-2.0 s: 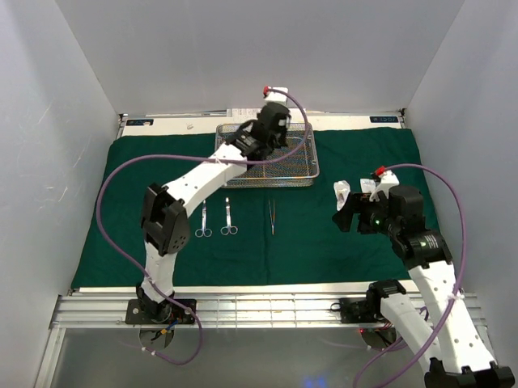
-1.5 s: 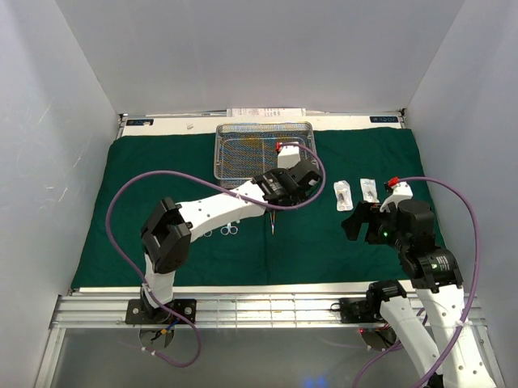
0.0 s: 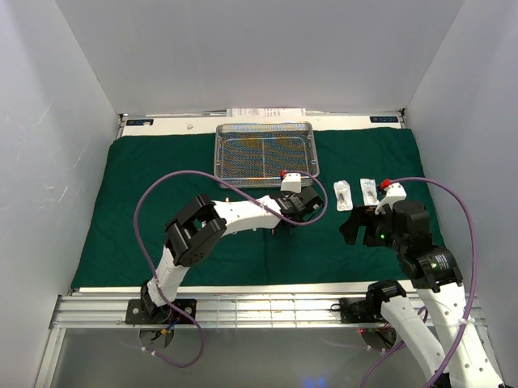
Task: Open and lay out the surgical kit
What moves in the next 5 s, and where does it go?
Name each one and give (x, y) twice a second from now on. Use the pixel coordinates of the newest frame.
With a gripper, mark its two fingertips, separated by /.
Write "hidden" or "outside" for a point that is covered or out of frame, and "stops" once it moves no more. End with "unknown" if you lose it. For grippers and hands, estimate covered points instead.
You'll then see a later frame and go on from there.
robot's right gripper: (340, 226)/(366, 225) (340, 226)/(366, 225) (340, 226)/(366, 225) (340, 227)/(365, 225) (339, 227)/(365, 225) (326, 234)/(349, 231) (311, 245)/(324, 246) (302, 238)/(305, 238) (295, 235)/(296, 235) stops

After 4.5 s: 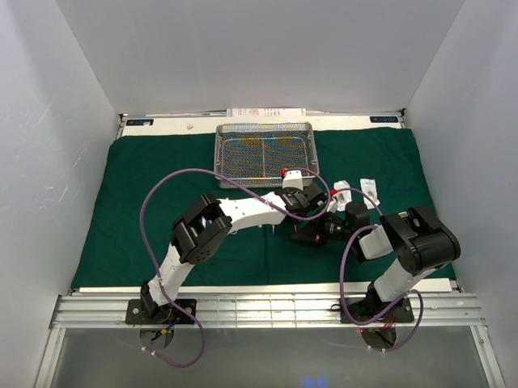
robot's left gripper: (292, 215)/(292, 215) (292, 215)/(292, 215) (292, 215)/(292, 215) (288, 216)/(294, 216) (288, 214)/(295, 213) (288, 208)/(297, 207) (285, 191)/(294, 190) (282, 194)/(291, 193) (286, 201)/(291, 201) (288, 204)/(290, 204) (292, 203)/(292, 203)
robot's right gripper: (292, 236)/(292, 236) (293, 233)/(293, 233) (293, 231)/(294, 231) (293, 230)/(294, 231) (293, 231)/(294, 231) (294, 232)/(294, 232) (297, 204)/(299, 205) (326, 215)/(345, 219) (334, 224)/(359, 227) stops

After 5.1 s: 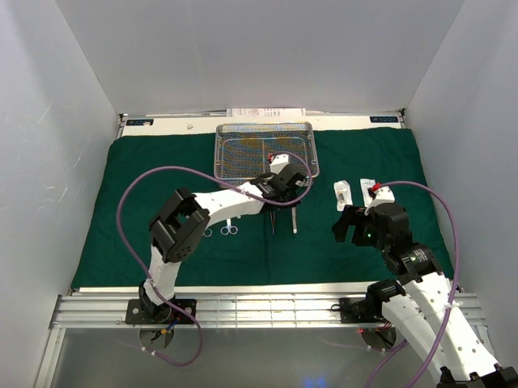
robot's right gripper: (333, 226)/(359, 227) (332, 227)/(357, 228) (331, 229)/(356, 229) (331, 229)/(356, 229) (329, 230)/(354, 230) (328, 230)/(352, 230) (328, 231)/(352, 230) (327, 231)/(352, 230) (327, 231)/(351, 230) (327, 231)/(351, 230) (319, 231)/(340, 228)

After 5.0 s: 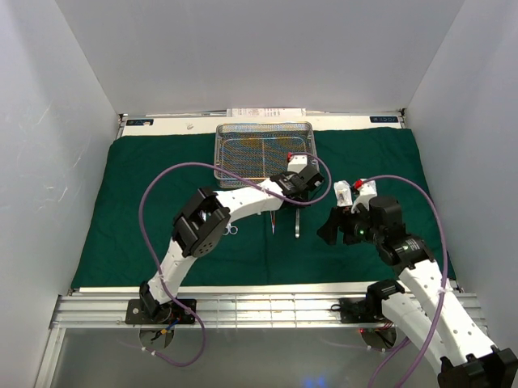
metal tweezers: (298, 219) (302, 199) (303, 201) (303, 203) (304, 203) (304, 202) (303, 204) (295, 210) (288, 216) (290, 218) (292, 219)
robot's left gripper: (298, 202)/(298, 202) (302, 177)/(302, 177) (303, 181)/(303, 181) (304, 182)/(304, 182) (304, 182)/(304, 182) (305, 181)/(305, 181) (287, 182)/(308, 178) (214, 178)/(243, 168) (176, 207)/(205, 198) stops
robot's right gripper: (318, 231)/(338, 227) (305, 223)/(316, 222) (301, 217)/(309, 217) (301, 213)/(306, 213) (303, 213)/(305, 213) (303, 213)/(304, 213) (304, 215)/(305, 215) (302, 225)/(303, 225) (286, 226)/(287, 226) (291, 231)/(292, 231) (294, 232)/(295, 232)

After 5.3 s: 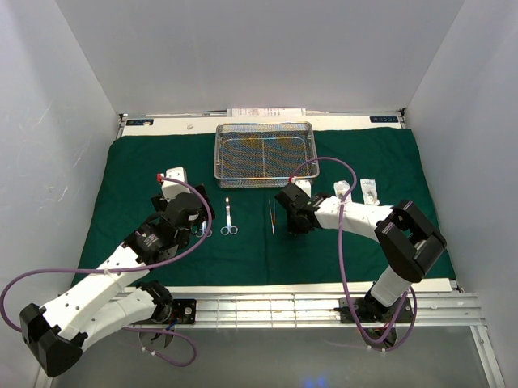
robot's left gripper: (178, 208)/(207, 201) (178, 208)/(207, 201) (178, 208)/(208, 201) (179, 208)/(208, 202) (179, 209)/(208, 202) (179, 209)/(208, 202) (179, 209)/(208, 202) (174, 195)/(204, 188) (124, 157)/(160, 146) (56, 154)/(97, 138) (22, 154)/(66, 134)
robot's right gripper: (294, 230)/(295, 230) (293, 230)/(296, 230) (292, 230)/(297, 230) (293, 229)/(295, 229) (294, 229)/(295, 229) (294, 228)/(295, 228) (292, 227)/(297, 227) (283, 209)/(307, 208) (344, 155)/(376, 158) (431, 144)/(476, 153) (486, 163)/outside

